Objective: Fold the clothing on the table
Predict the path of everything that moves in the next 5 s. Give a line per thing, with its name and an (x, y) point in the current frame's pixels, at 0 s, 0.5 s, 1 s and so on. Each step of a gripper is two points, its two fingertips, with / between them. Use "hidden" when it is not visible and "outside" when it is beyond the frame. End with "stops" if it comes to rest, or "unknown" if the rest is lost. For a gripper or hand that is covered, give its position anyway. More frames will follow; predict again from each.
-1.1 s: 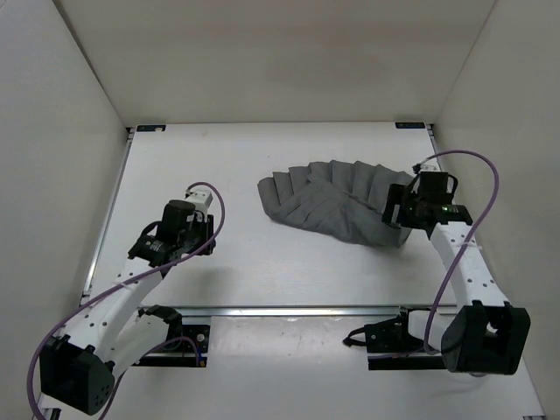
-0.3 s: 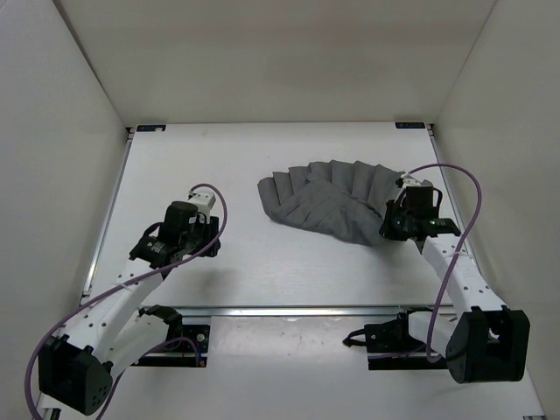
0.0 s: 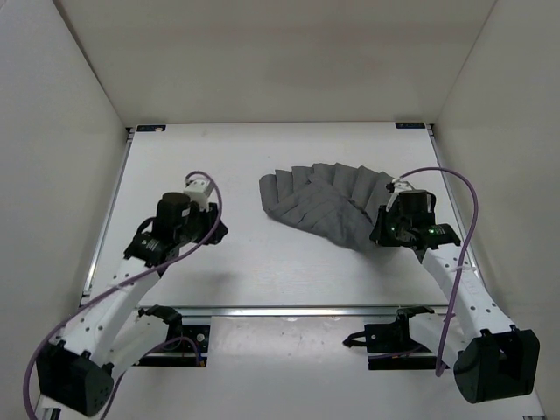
grey pleated skirt: (339, 207) (339, 208) (339, 208) (339, 208) (329, 205) (301, 203) (278, 193) (291, 166) (289, 204) (297, 235) (299, 211)
robot's left gripper: (218, 228)/(229, 230) (289, 177)/(301, 181) (313, 169)/(327, 174) (315, 181)/(321, 183) (303, 178)/(305, 179) (248, 153)/(250, 153) (221, 143)/(224, 143) (216, 111)/(219, 111) (234, 238)/(237, 238) (237, 216)/(239, 216) (223, 192)/(243, 185)
robot's right gripper: (372, 236)/(372, 236) (362, 245)/(362, 245) (361, 245)/(361, 245) (360, 245)/(360, 245) (360, 247)/(360, 247) (373, 199)/(373, 199) (341, 168)/(341, 168) (352, 104)/(352, 104) (335, 255)/(335, 255) (345, 229)/(345, 229) (347, 186)/(361, 189)

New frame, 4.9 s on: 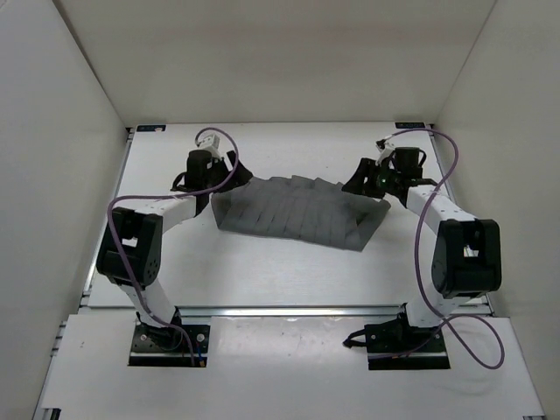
grey pleated skirt: (299, 211) (299, 211) (299, 211) (301, 212) (281, 211) (261, 209) (259, 209) stops
robot's left gripper: (232, 178)/(252, 172) (214, 197)/(233, 192) (221, 227)/(233, 221) (235, 231)/(235, 231) (234, 235)/(235, 234) (233, 236)/(234, 236) (231, 237)/(232, 236) (228, 238)/(230, 237) (214, 226)/(222, 222) (206, 227)/(215, 223) (199, 230)/(209, 226)
robot's right gripper: (344, 188)/(354, 190) (354, 216)/(369, 221) (354, 238)/(367, 248) (352, 236)/(362, 244) (338, 202)/(338, 202) (252, 209)/(252, 209) (233, 230)/(233, 230) (235, 243)/(236, 242) (234, 222)/(242, 216) (266, 189)/(266, 189) (239, 209)/(239, 209)

